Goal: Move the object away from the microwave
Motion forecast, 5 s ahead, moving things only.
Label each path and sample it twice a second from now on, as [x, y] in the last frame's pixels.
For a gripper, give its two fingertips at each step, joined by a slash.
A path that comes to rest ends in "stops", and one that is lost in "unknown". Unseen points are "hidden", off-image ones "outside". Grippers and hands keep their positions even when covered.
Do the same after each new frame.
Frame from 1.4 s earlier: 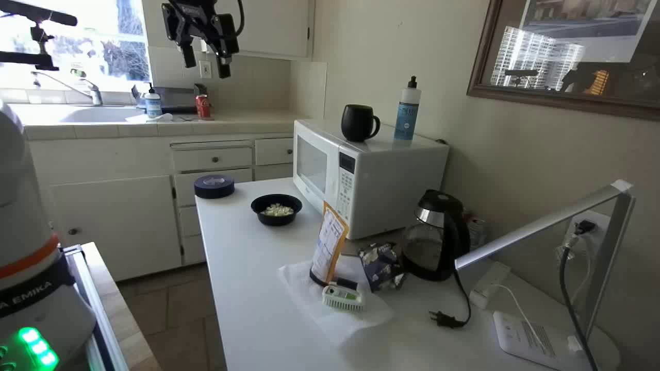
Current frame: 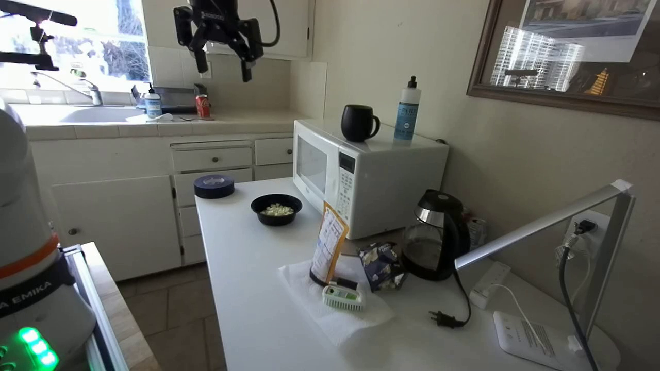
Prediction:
orange and white dried mango pouch: [328, 245] [328, 245] [328, 245] [328, 245] [328, 245] [328, 245] [330, 245] [333, 245] [345, 234] [362, 218] [389, 240]
gripper: [249, 83]/[208, 75] [288, 114]/[244, 109] [320, 151]/[281, 155] [325, 157]/[286, 161] [333, 174]/[298, 179] [354, 201]/[324, 208] [359, 219]/[336, 225] [344, 222]/[337, 224] [337, 217]/[336, 217] [359, 185]/[358, 185] [413, 192]/[411, 192]

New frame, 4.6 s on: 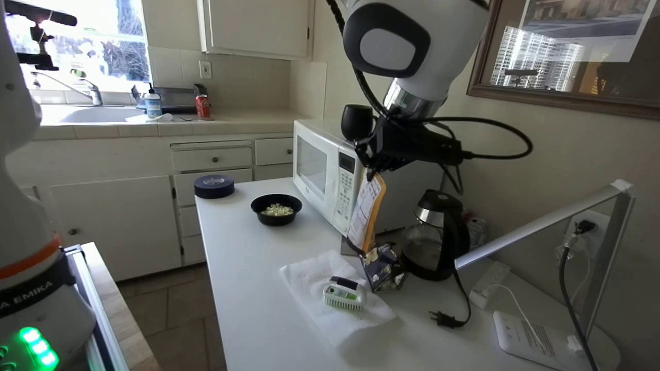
orange and white dried mango pouch: [365, 214] [396, 247] [426, 279] [459, 312] [486, 334] [507, 342] [527, 349] [535, 349] [543, 349] stops
gripper: [370, 181]/[369, 181] [423, 201]/[421, 201] [455, 242]/[454, 242] [479, 253]/[477, 253] [509, 293]/[508, 292] [537, 311]/[536, 310] [557, 327]/[556, 326] [572, 328]/[569, 322] [579, 310]/[557, 281] [591, 278]/[533, 239] [500, 224]/[446, 196]

